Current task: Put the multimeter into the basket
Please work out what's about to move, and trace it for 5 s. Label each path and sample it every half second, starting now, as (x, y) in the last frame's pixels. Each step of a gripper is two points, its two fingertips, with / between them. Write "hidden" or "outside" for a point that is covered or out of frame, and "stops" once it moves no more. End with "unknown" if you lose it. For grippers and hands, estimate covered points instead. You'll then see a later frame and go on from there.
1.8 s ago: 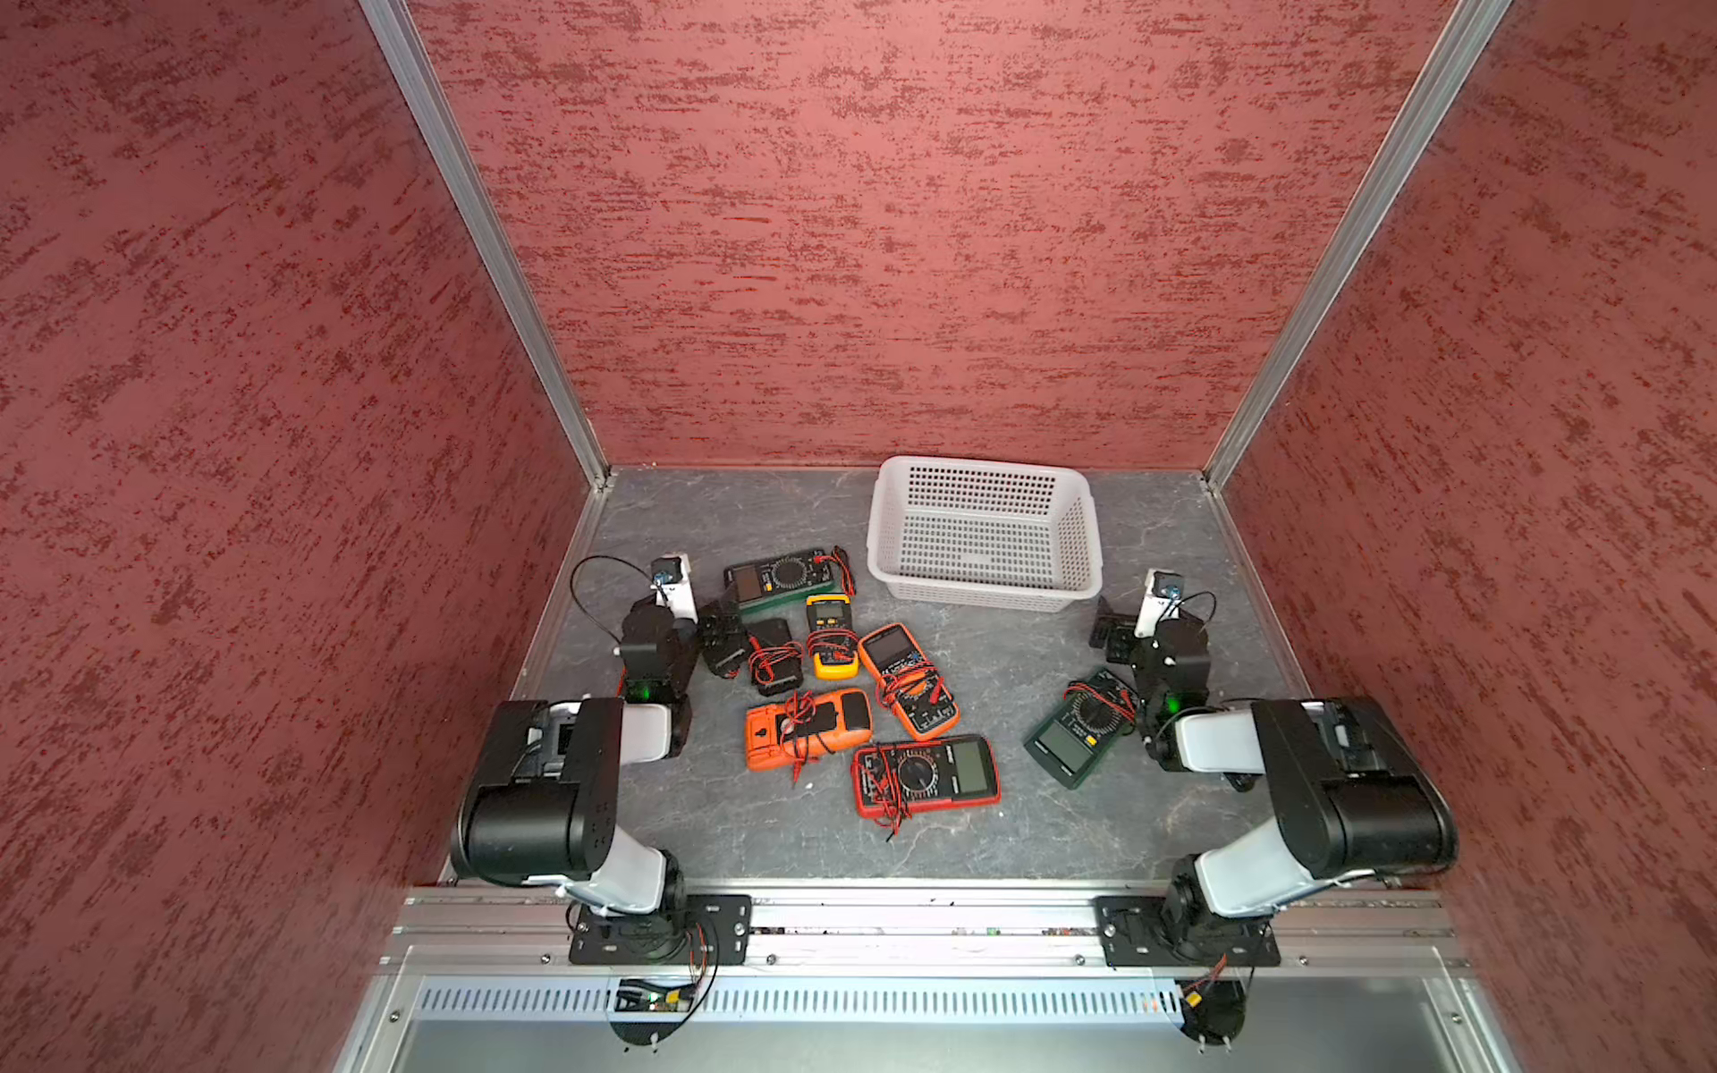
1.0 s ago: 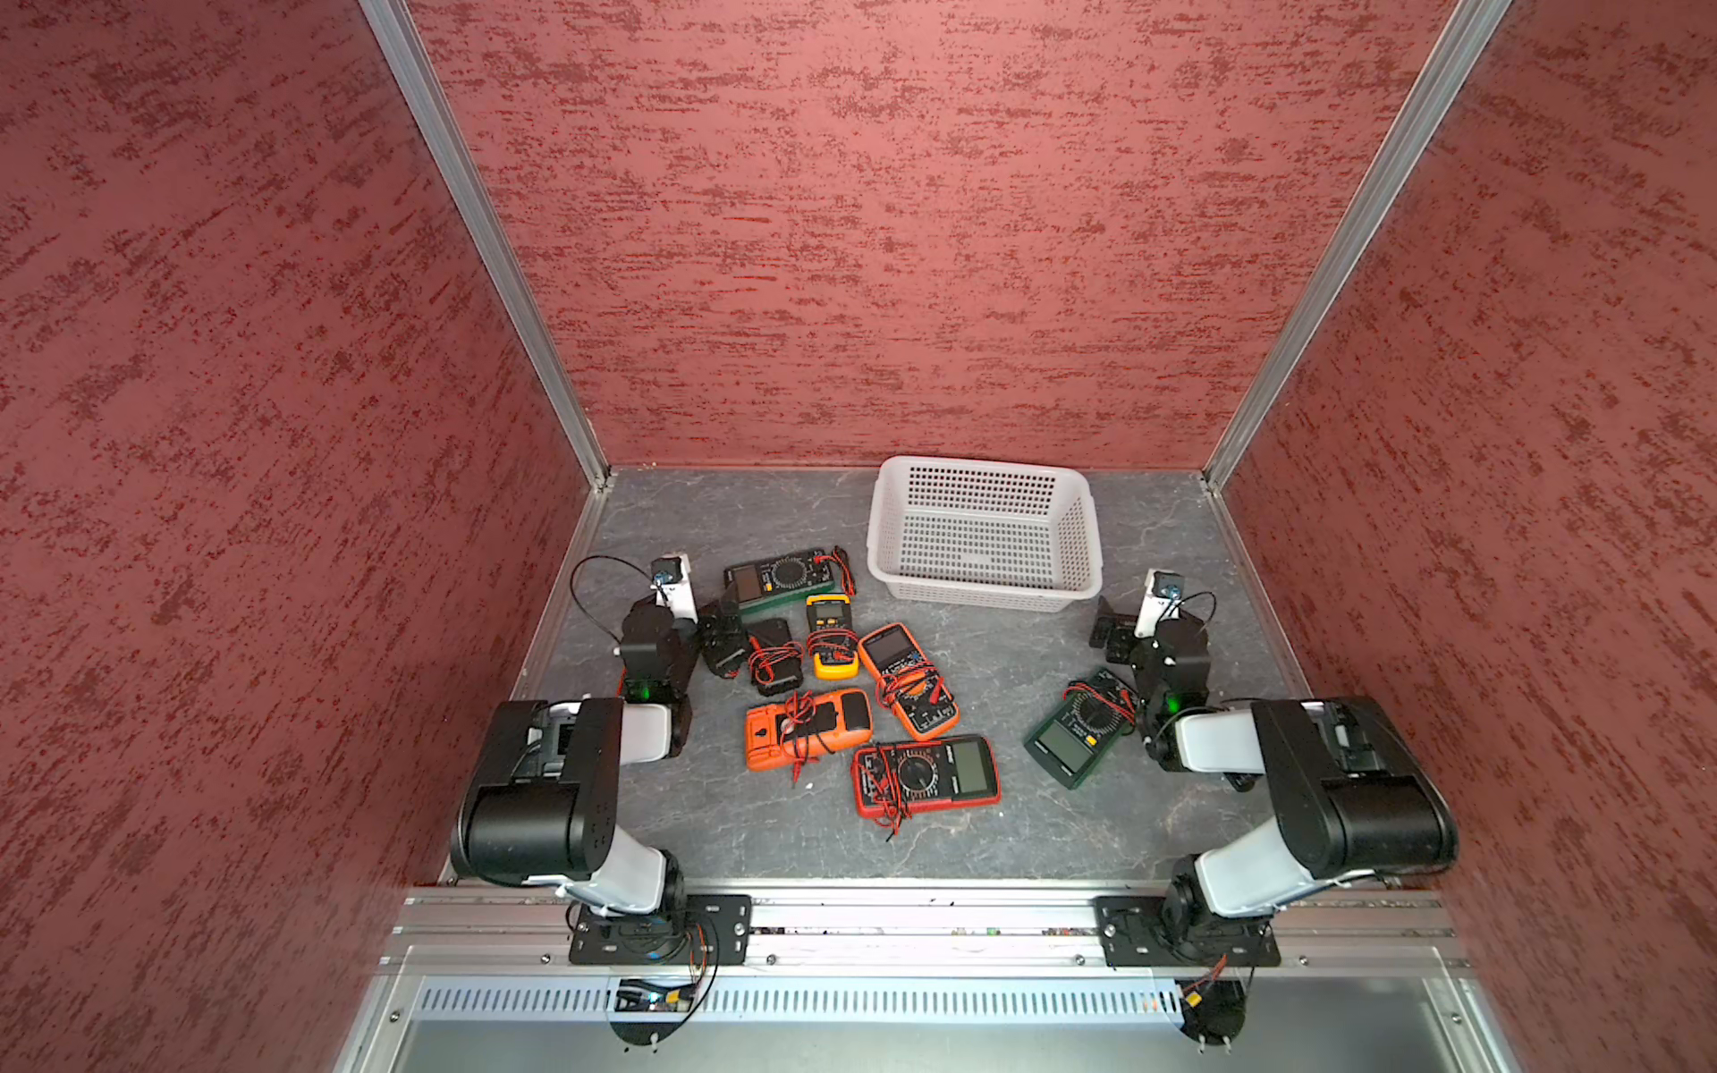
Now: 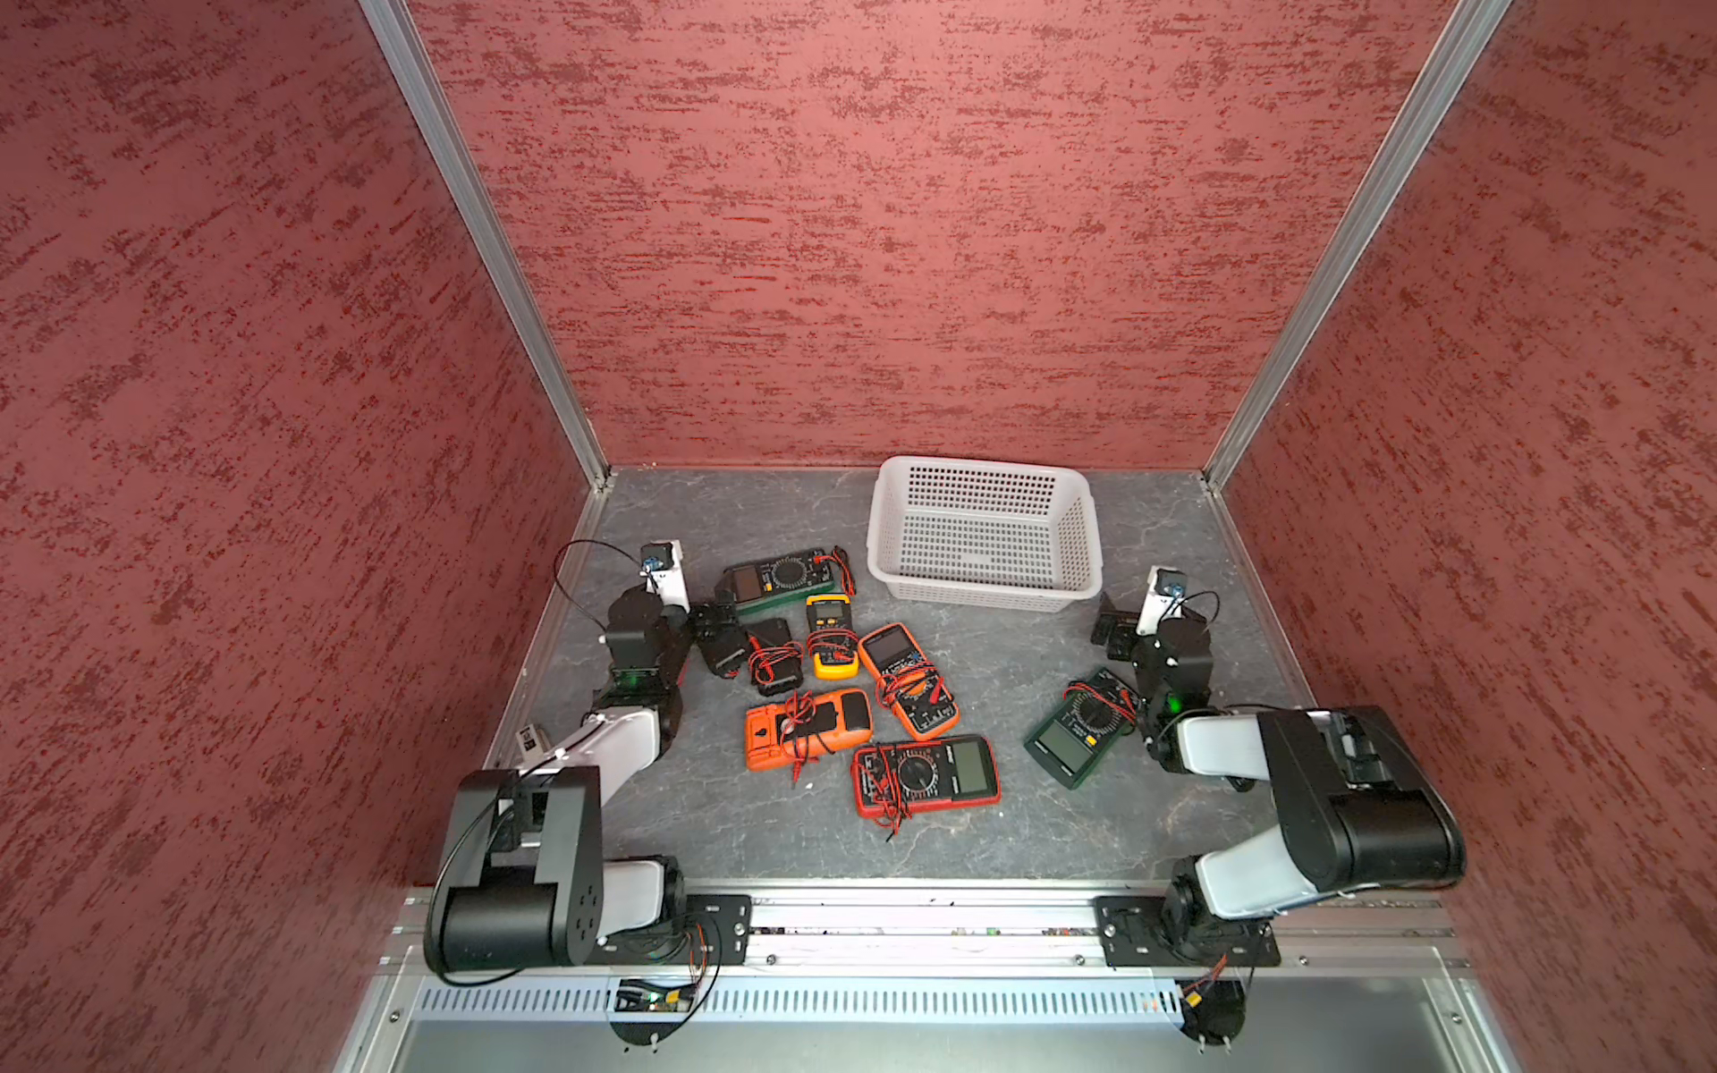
dark green multimeter: (1081, 727) (1081, 727) (1081, 727) (1081, 727) (1081, 727) (1081, 727) (1081, 725) (1079, 709) (1092, 683) (1107, 633) (1082, 508)
robot's right gripper: (1103, 595)/(1168, 603) (1137, 562)/(1209, 579) (1089, 594)/(1163, 608) (1024, 654)/(1094, 655) (1043, 700)/(1112, 729) (1045, 714)/(1107, 749) (1049, 713)/(1106, 754) (1044, 707)/(1096, 741) (1049, 695)/(1106, 720) (1080, 625)/(1145, 644) (1057, 498)/(1121, 506)

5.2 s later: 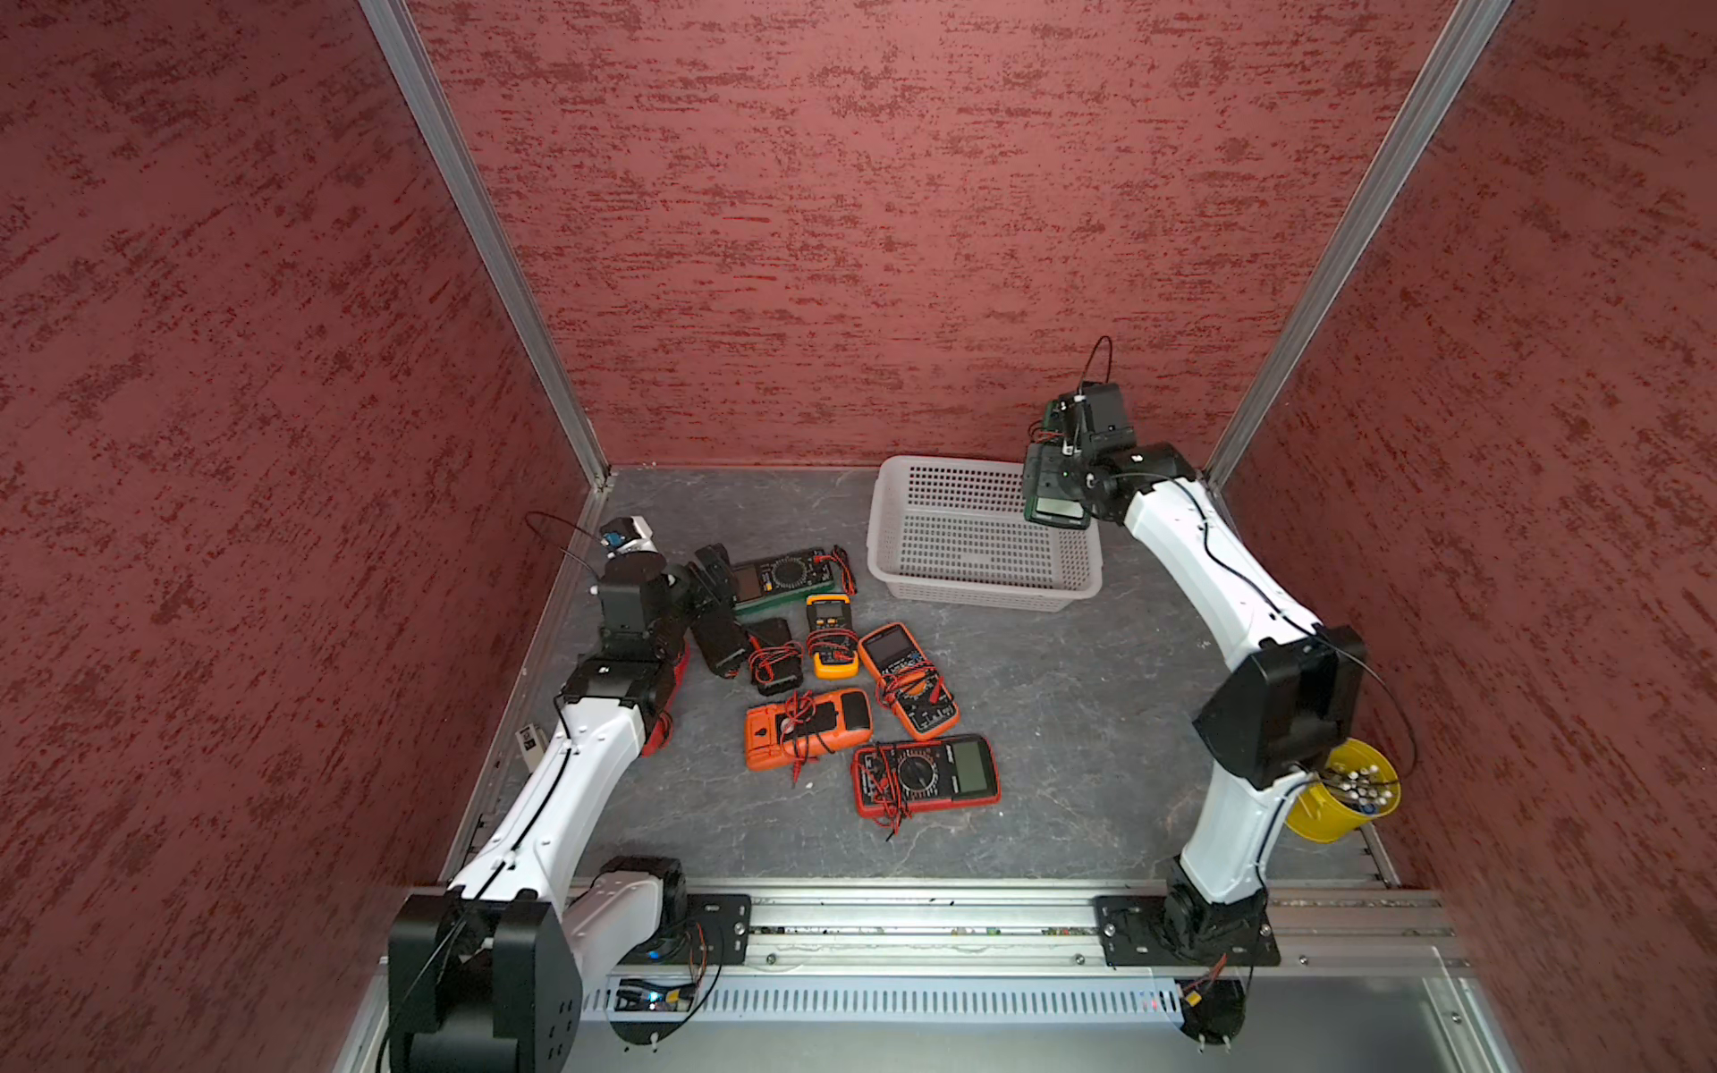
dark green multimeter: (1060, 464) (1011, 461) (1024, 518) (1033, 532) (1032, 546) stops
robot's right gripper: (1035, 470)/(1094, 476) (993, 468)/(1044, 472) (1001, 525)/(1053, 527) (1011, 532)/(1063, 533) (1007, 562)/(1057, 563) (1004, 553)/(1060, 556) (989, 512)/(1052, 513) (905, 647)/(965, 622) (889, 691)/(944, 661) stops

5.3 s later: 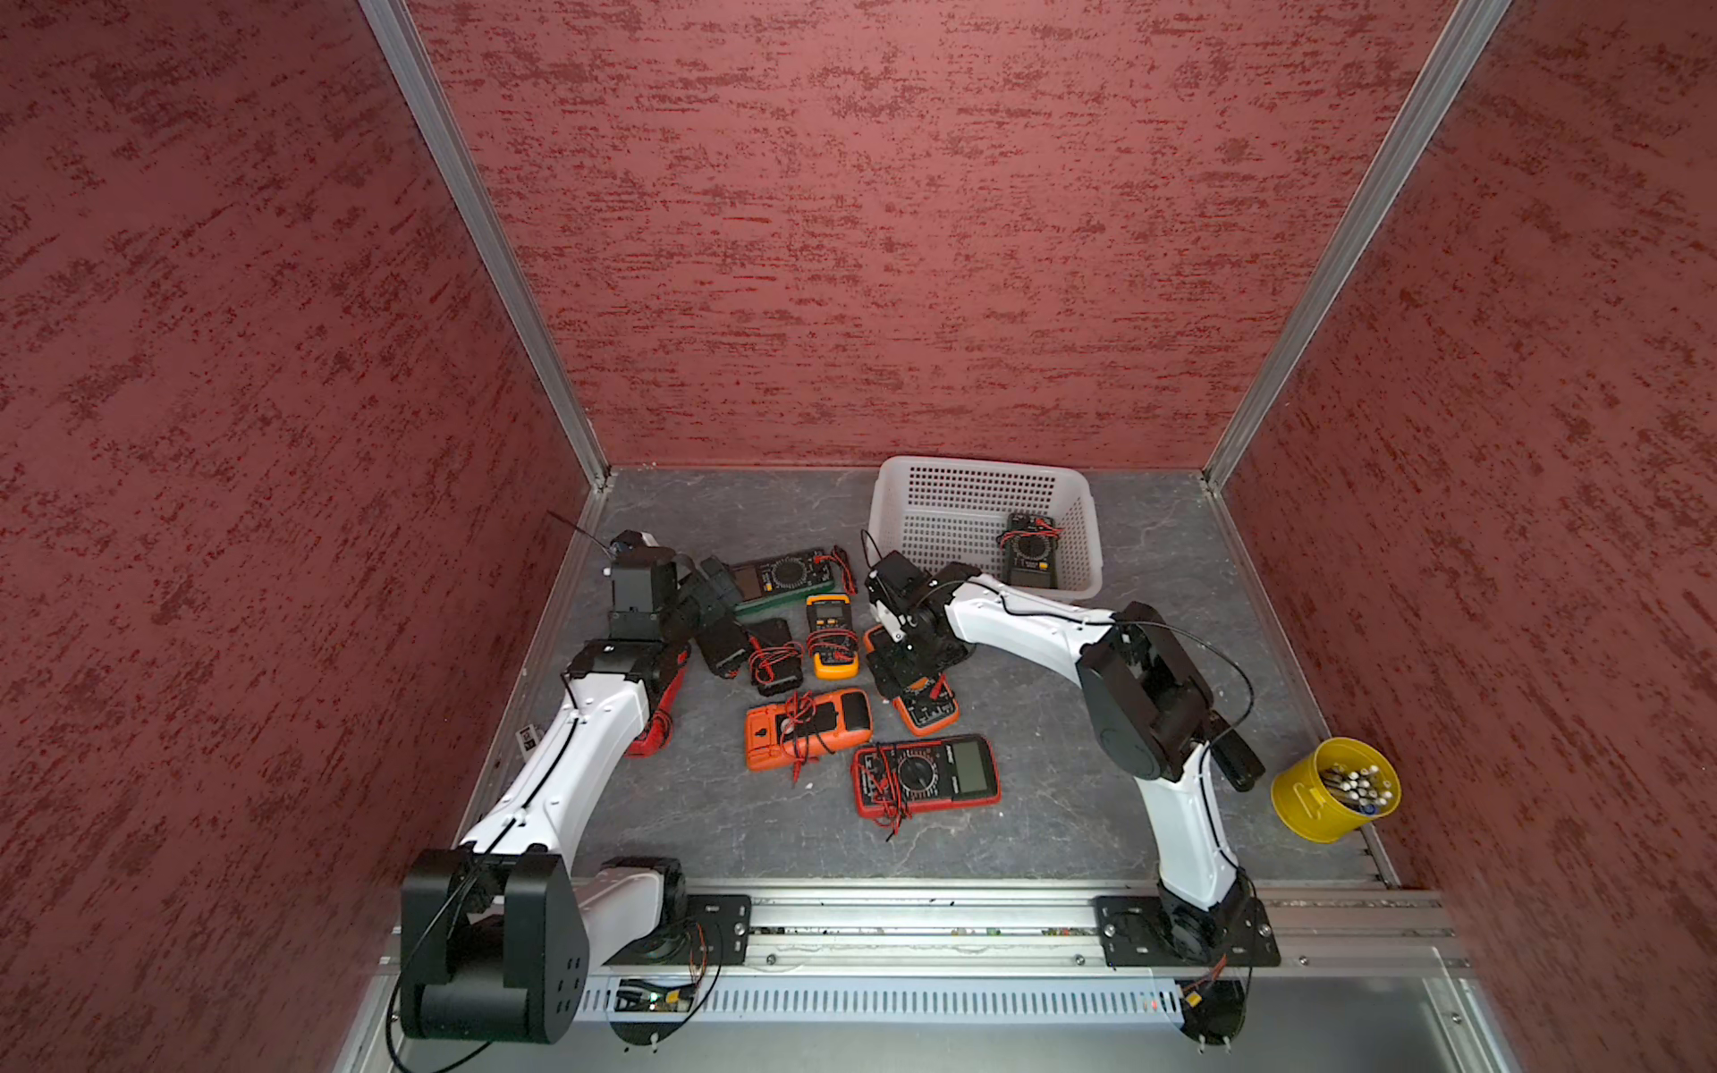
slim orange and black multimeter: (912, 676) (910, 649) (904, 601) (950, 540) (973, 515) (968, 526) (966, 539) (972, 548) stops
robot's right gripper: (886, 688)/(933, 662) (888, 665)/(940, 641) (872, 609)/(928, 582) (907, 514)/(969, 506) (957, 511)/(1012, 511) (945, 508)/(996, 510) (946, 550)/(996, 551) (952, 555)/(1003, 557) (952, 564)/(1001, 561) (950, 558)/(1005, 555) (969, 505)/(1031, 510)

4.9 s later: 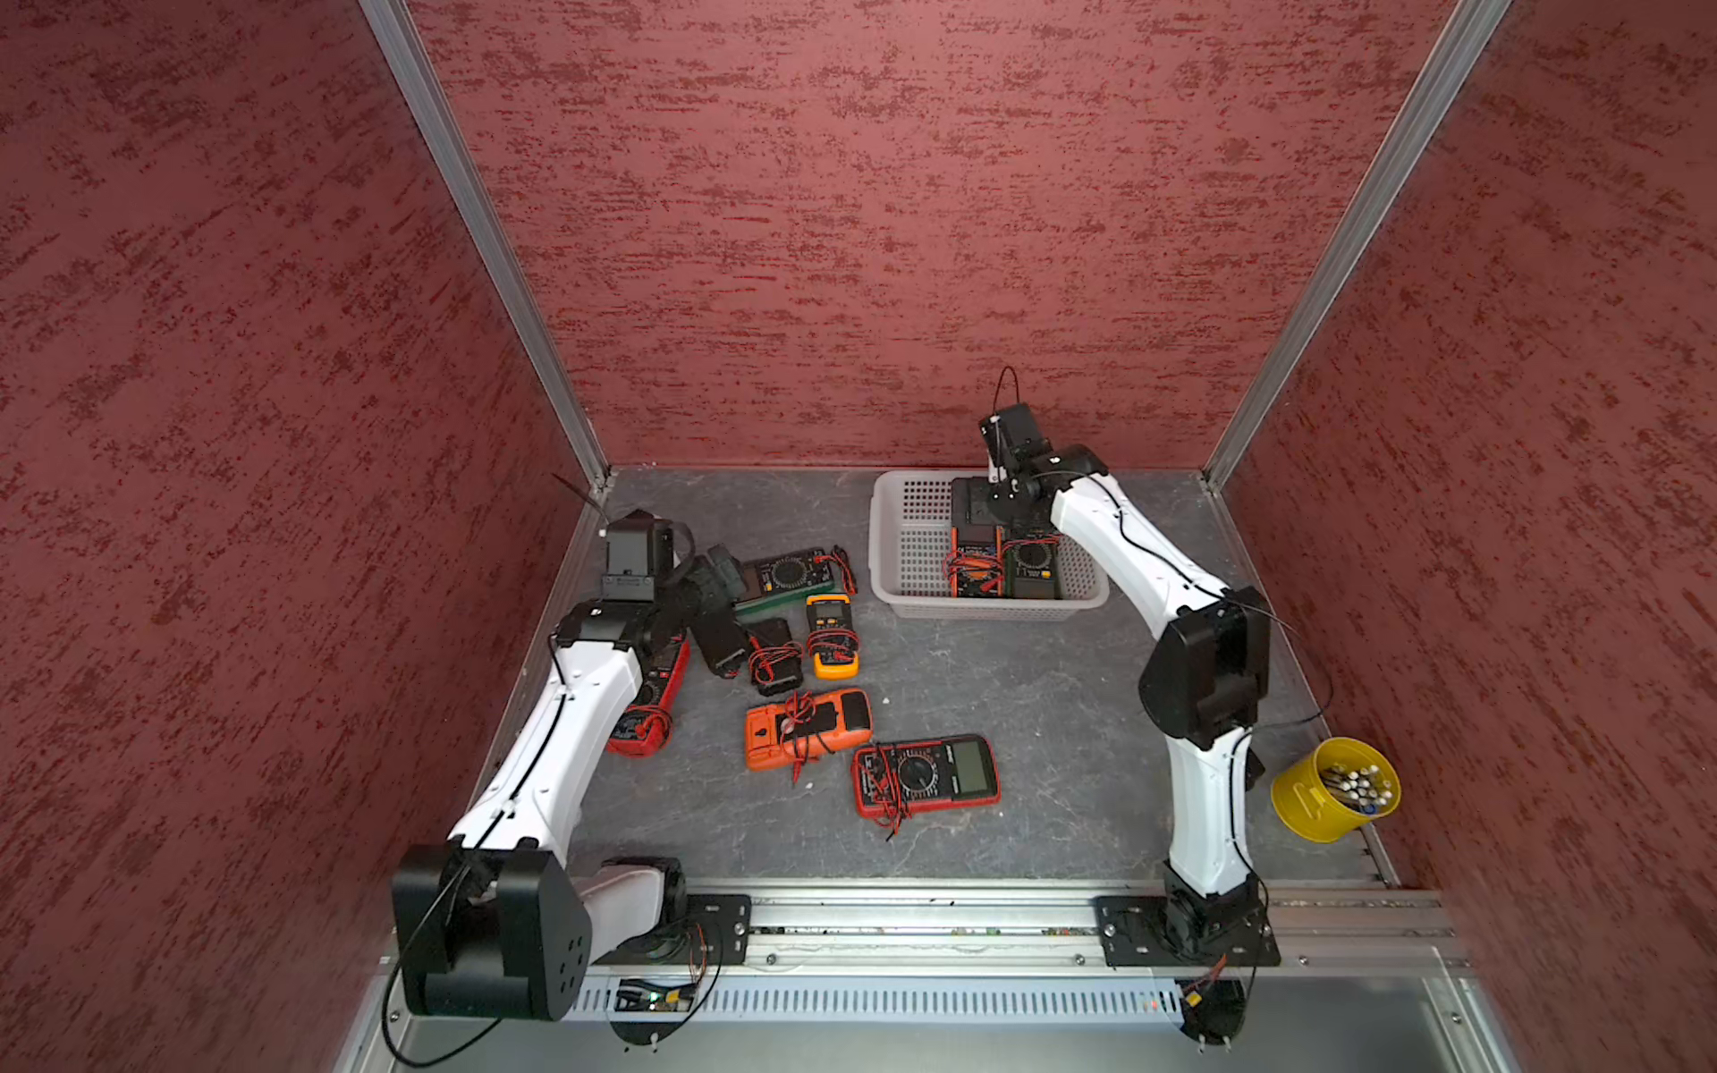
small yellow multimeter: (832, 636) (832, 636) (832, 636) (832, 636) (828, 611) (821, 570) (814, 529) (879, 499) (925, 514) (932, 539) (928, 561)
robot's left gripper: (684, 603)/(740, 568) (770, 628)/(830, 607) (801, 637)/(862, 625) (801, 639)/(861, 631) (808, 638)/(852, 633) (793, 622)/(838, 614) (779, 549)/(826, 536) (862, 496)/(908, 489) (912, 506)/(955, 503) (918, 536)/(961, 536) (907, 567)/(949, 566)
robot's right gripper: (961, 510)/(1021, 512) (1010, 508)/(1077, 521) (1029, 509)/(1098, 522) (1029, 507)/(1098, 520) (1026, 503)/(1094, 516) (1021, 502)/(1089, 513) (1021, 498)/(1090, 509) (1045, 496)/(1114, 517) (1056, 492)/(1123, 520) (1047, 496)/(1112, 525) (1037, 505)/(1098, 532)

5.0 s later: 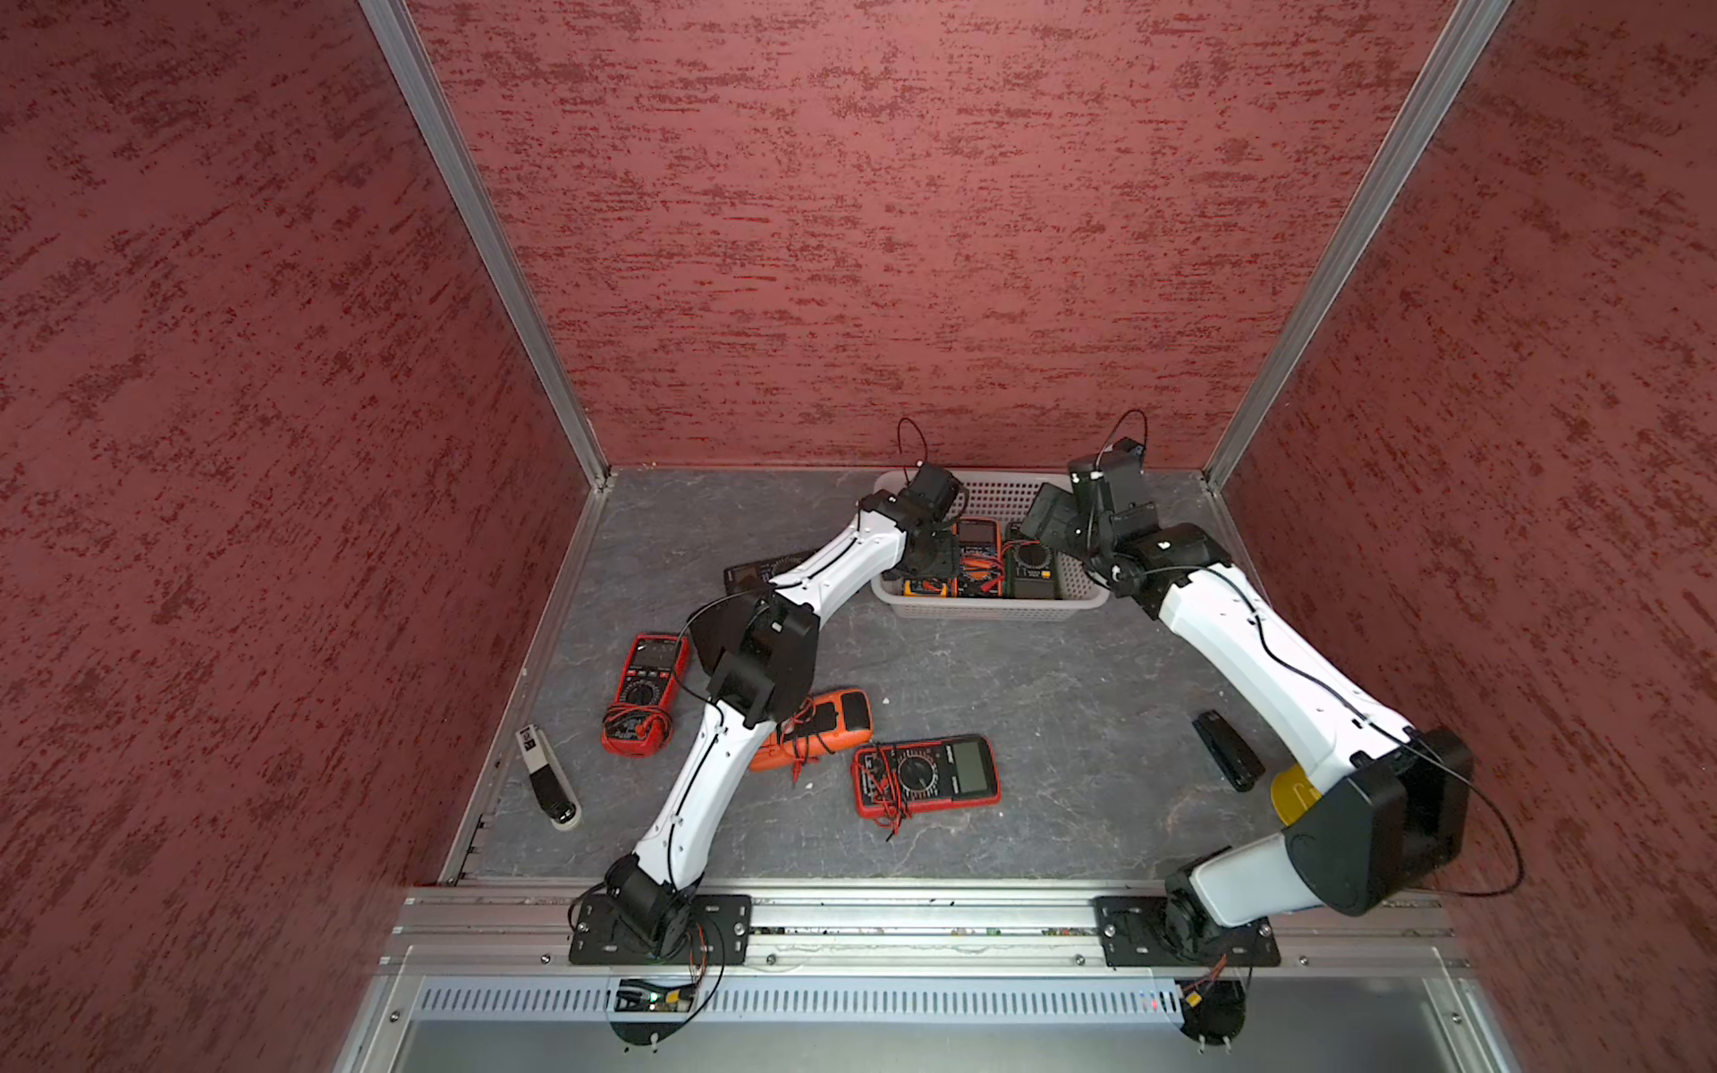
large red multimeter: (926, 775) (926, 775) (926, 775) (926, 775) (926, 775) (909, 743) (906, 736) stops
robot's left gripper: (907, 567)/(949, 566) (903, 569)/(959, 565) (884, 551)/(942, 552) (842, 641)/(894, 652) (824, 628)/(880, 632) (809, 622)/(866, 619) (779, 622)/(841, 610) (749, 620)/(809, 600) stops
robot's right gripper: (1037, 505)/(1098, 532) (1026, 521)/(1088, 549) (989, 617)/(1042, 632) (971, 796)/(990, 797) (967, 829)/(984, 832) (953, 735)/(975, 739) (923, 700)/(988, 713) (875, 751)/(943, 745) stops

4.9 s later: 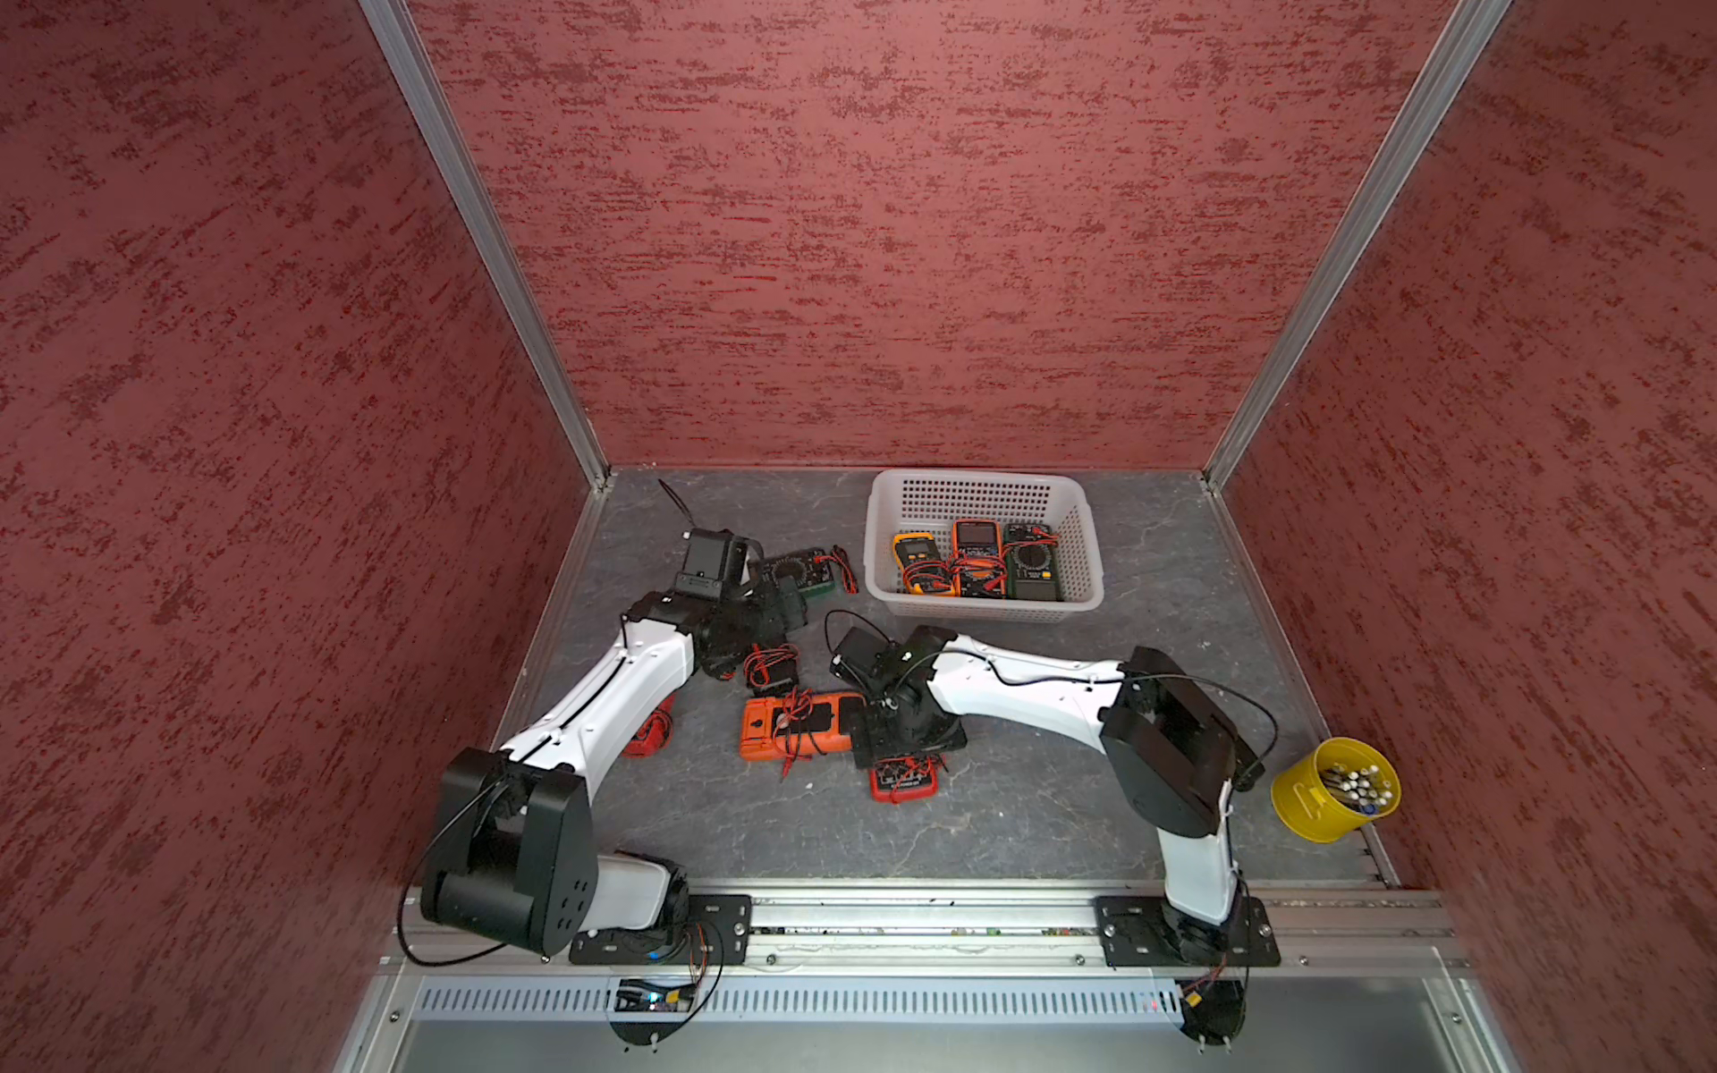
large red multimeter: (901, 730) (901, 727) (899, 724) (918, 714) (925, 651) (928, 563) (969, 491) (936, 518) (930, 536) stops
robot's left gripper: (746, 628)/(804, 605) (746, 627)/(804, 604) (746, 627)/(804, 603) (746, 627)/(804, 602) (739, 621)/(797, 596) (730, 607)/(786, 579) stops
robot's right gripper: (871, 760)/(937, 747) (873, 758)/(938, 747) (871, 757)/(933, 740) (890, 742)/(950, 721) (883, 721)/(943, 691) (899, 591)/(964, 574) (935, 508)/(998, 506) (915, 531)/(970, 525) (904, 554)/(957, 549) (893, 563)/(947, 559) (888, 562)/(943, 561)

